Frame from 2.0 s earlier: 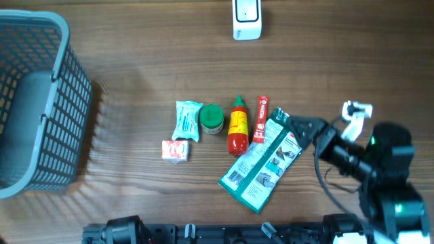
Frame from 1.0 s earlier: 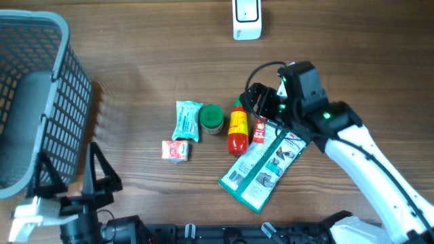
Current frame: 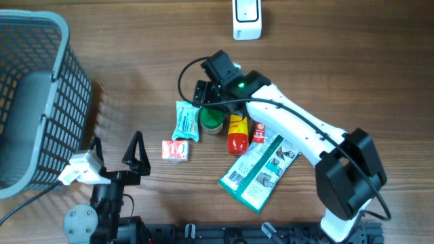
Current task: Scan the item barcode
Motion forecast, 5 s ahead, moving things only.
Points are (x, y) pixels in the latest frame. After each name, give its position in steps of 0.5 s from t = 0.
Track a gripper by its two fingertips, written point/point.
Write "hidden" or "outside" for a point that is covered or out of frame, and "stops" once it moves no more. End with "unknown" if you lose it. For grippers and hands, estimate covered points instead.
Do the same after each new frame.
green-lidded jar: (212, 119) (212, 119) (213, 122) (217, 123) (225, 136) (237, 156) (248, 177) (256, 181) hidden hidden (241, 9)
robot's left gripper: (102, 136)/(137, 132) (105, 140)/(139, 135) (106, 141)/(140, 136) (106, 141)/(140, 136) (106, 141)/(140, 136) (106, 141)/(140, 136) (113, 152)/(145, 145) (122, 173)/(152, 163) stops
robot's right gripper: (197, 98)/(228, 104) (202, 112)/(228, 116) (204, 124)/(225, 126) (204, 124)/(227, 125) (199, 131)/(222, 134) (219, 160)/(243, 162) (231, 178)/(255, 179) (249, 167)/(273, 167) (241, 69)/(266, 76) (239, 21)/(261, 25) (232, 11)/(253, 14)

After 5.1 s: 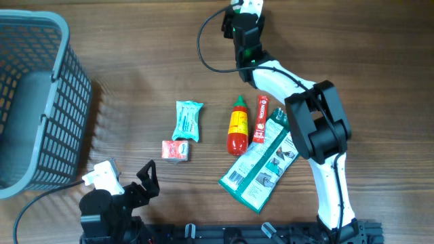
green-lidded jar: (241, 9) (240, 8) hidden hidden (433, 110) stops
red sauce bottle with yellow label: (238, 127) (238, 127) (238, 127) (238, 127) (238, 127) (238, 127) (238, 127) (238, 127) (238, 127) (238, 127) (223, 124)
robot's right gripper: (231, 5)/(252, 8) (232, 5)/(253, 8) (308, 11)/(329, 20) (426, 60)/(433, 82) outside outside (298, 47)/(322, 74) (238, 128)/(271, 135) (221, 141)/(251, 139) (230, 146)/(249, 145) (217, 135)/(232, 134)

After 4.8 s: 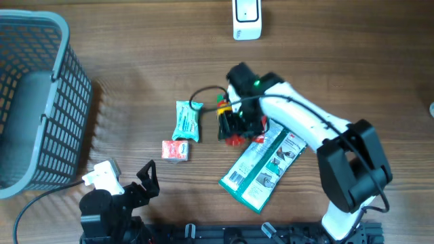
red sauce bottle with yellow label: (229, 122) (213, 126) (202, 125) (204, 134) (207, 127) (216, 95) (230, 62) (254, 36) (280, 12) (268, 10) (256, 7)
robot's right gripper: (220, 137)/(238, 136) (213, 134)/(225, 134) (206, 131)/(213, 135) (211, 140)/(216, 147) (215, 148)/(218, 147) (214, 88)/(227, 80) (222, 67)/(238, 59) (269, 27)/(292, 23) outside outside outside

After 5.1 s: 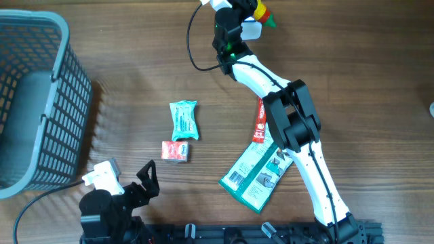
red sauce bottle with yellow label: (254, 7) hidden hidden (426, 77) hidden (423, 66) stops
red coffee stick sachet: (260, 119) (260, 119) (260, 119) (260, 119) (260, 119) (260, 119) (260, 119) (260, 119) (262, 121) (236, 119) (228, 117)
robot's right gripper: outside outside (402, 43)/(423, 44) (406, 59)/outside (352, 2)/(382, 25) (249, 95)/(275, 97) (253, 116)/(267, 116) (257, 113)/(270, 112) (264, 116)/(265, 116) (234, 118)/(234, 118) (228, 125)/(229, 126)

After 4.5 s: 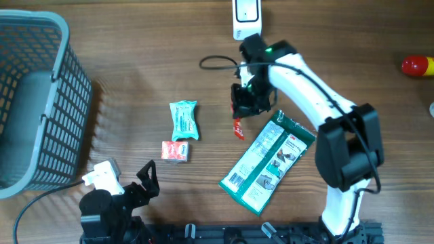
red coffee stick sachet: (236, 119) (228, 117) (220, 115) (218, 109) (221, 103) (244, 93) (255, 66) (263, 48) (272, 33) (327, 49) (396, 72)
robot's right gripper: (234, 118)/(234, 118) (228, 125)/(229, 126) (215, 112)/(215, 112) (213, 108)/(213, 108) (222, 100)/(222, 101) (251, 84)/(251, 84) (264, 58)/(264, 59) outside outside (350, 43)/(350, 43) (411, 72)/(412, 72)

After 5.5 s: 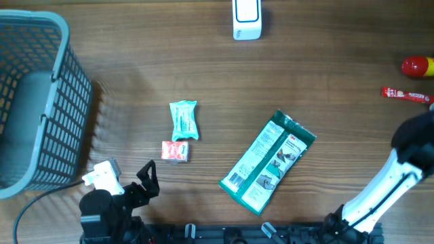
large green and white pouch: (268, 162) (268, 162) (268, 162) (261, 156) (253, 146) (245, 134) (245, 134) (245, 134) (246, 133) (273, 123) (317, 106)
robot's right gripper: outside (327, 31)/(358, 59) (267, 129)/(291, 139) (273, 155)/(280, 157) (258, 139)/(266, 141) (242, 110)/(266, 111) (251, 106)/(281, 115) (249, 129)/(274, 141) (261, 137)/(261, 137) (285, 114)/(286, 114) (321, 107)/(322, 107)

